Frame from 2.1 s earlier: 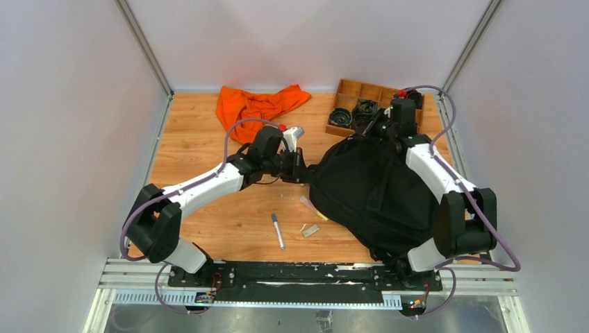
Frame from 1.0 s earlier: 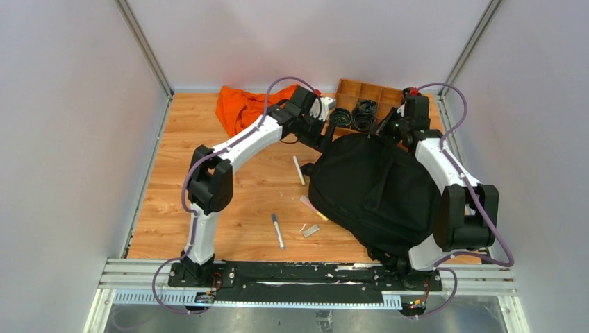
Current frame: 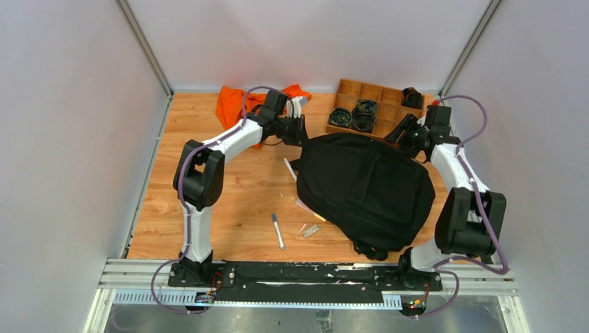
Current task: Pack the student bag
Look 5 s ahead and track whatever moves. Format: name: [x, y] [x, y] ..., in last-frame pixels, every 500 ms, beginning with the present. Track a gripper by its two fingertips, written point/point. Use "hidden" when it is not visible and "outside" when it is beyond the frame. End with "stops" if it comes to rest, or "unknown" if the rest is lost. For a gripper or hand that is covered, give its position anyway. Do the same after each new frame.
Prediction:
robot's left gripper: [311, 146]/[311, 146] [304, 142]/[315, 141] [312, 148]/[324, 150] [305, 161]/[318, 163] [306, 161]/[318, 162] [307, 160]/[319, 161] [311, 159]/[323, 161] [311, 159]/[323, 161] stops
robot's right gripper: [385, 138]/[396, 147] [388, 174]/[393, 177] [352, 169]/[363, 170] [360, 174]/[377, 174] [375, 178]/[377, 178] [385, 172]/[386, 172] [379, 166]/[398, 167] [366, 170]/[385, 171] [375, 169]/[393, 170] [388, 168]/[403, 168] [392, 171]/[392, 171]

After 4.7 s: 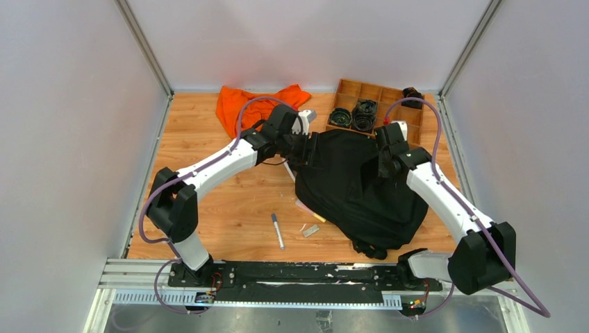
white pen with pale yellow cap: [291, 171] [291, 173] [291, 173] [291, 173] [285, 178] [320, 159] [365, 170] [375, 172] hidden hidden hidden
robot's left gripper: [312, 164]/[324, 166] [303, 159]/[316, 161] [279, 175]/[293, 172] [284, 173]/[295, 170] [289, 177]/[290, 176] [303, 154]/[303, 154] [366, 176]/[366, 176] [376, 174]/[376, 174] [374, 194]/[374, 194] [360, 192]/[371, 194] [299, 202]/[313, 203]

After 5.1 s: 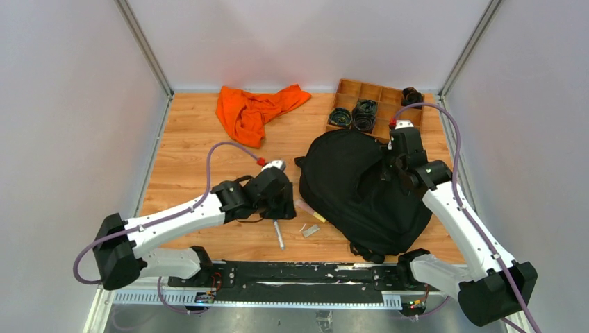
white marker with blue cap: [278, 231] [278, 231] [280, 227] [321, 178] [361, 179] hidden hidden hidden hidden hidden hidden
small beige eraser: [311, 231] [311, 231] [311, 231] [311, 231] [311, 231] [311, 231] [311, 231] hidden hidden hidden [362, 186]
robot's left gripper: [281, 212]/[296, 212] [273, 228]/[285, 226] [278, 226]/[279, 226] [317, 173]/[317, 173] [370, 176]/[370, 176] [369, 185]/[379, 187] [324, 188]/[336, 191] [297, 225]/[312, 233] [308, 224]/[318, 231] [316, 210]/[318, 211] [364, 178]/[366, 179]

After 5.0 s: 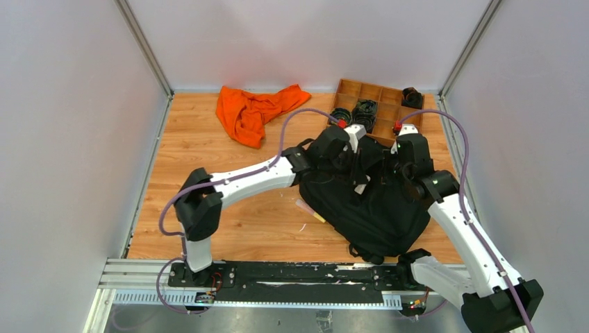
pink and yellow highlighter: [311, 211] [311, 211] [311, 211] [311, 211] [311, 210] [306, 210] [296, 212] [326, 164] [370, 181] hidden hidden
robot's left gripper: [365, 180]/[367, 181] [366, 184]/[376, 186] [315, 191]/[324, 192] [298, 212]/[307, 212] [303, 208]/[317, 207] [302, 210]/[314, 209] [298, 211]/[299, 211] [329, 164]/[329, 164] [372, 184]/[373, 184] [372, 193]/[381, 194] [368, 190]/[375, 192]
robot's right gripper: [382, 172]/[382, 172] [383, 172]/[383, 172] [383, 173]/[383, 173] [383, 173]/[383, 173] [385, 173]/[385, 173] [385, 173]/[385, 173] [385, 173]/[385, 173] [385, 173]/[385, 173] [386, 173]/[386, 173] [386, 173]/[387, 174] [396, 163]/[415, 169]

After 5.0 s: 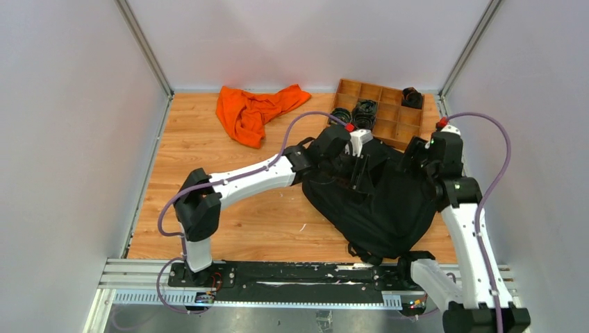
robot's left gripper: [367, 188]/[373, 191] [353, 172]/[360, 176] [355, 169]/[363, 174] [355, 174]/[363, 178] [354, 181]/[361, 185] [354, 180]/[362, 184] [349, 182]/[357, 186] [349, 181]/[357, 185] [351, 182]/[360, 186] stops
robot's right gripper: [399, 161]/[416, 167] [382, 176]/[385, 178] [398, 158]/[404, 162] [390, 162]/[401, 165] [389, 168]/[394, 169] [383, 175]/[383, 175] [397, 171]/[403, 177] [390, 164]/[395, 171] [395, 158]/[402, 166] [392, 166]/[398, 171] [390, 170]/[390, 170]

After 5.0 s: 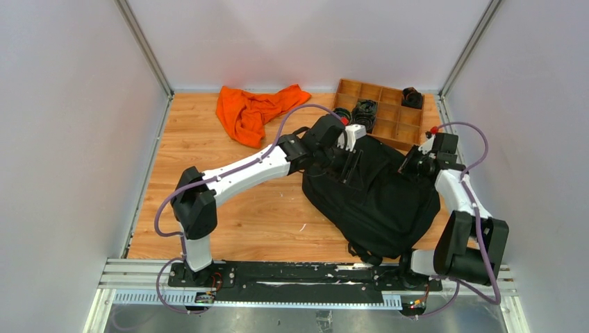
robot's left gripper: [354, 183]/[363, 187] [356, 182]/[364, 186] [360, 183]/[367, 186] [376, 175]/[383, 175] [379, 175]/[387, 173] [383, 174]/[392, 169] [389, 169]/[389, 169] [378, 179]/[378, 179] [370, 168]/[377, 167] [365, 154]/[379, 155] [366, 162]/[379, 163]
robot's right gripper: [390, 170]/[390, 170] [373, 176]/[373, 176] [375, 174]/[375, 174] [386, 172]/[386, 172] [387, 172]/[387, 172] [386, 171]/[386, 171] [386, 173]/[389, 174] [393, 165]/[399, 168] [379, 174]/[386, 177] [381, 173]/[386, 175] [382, 173]/[382, 173]

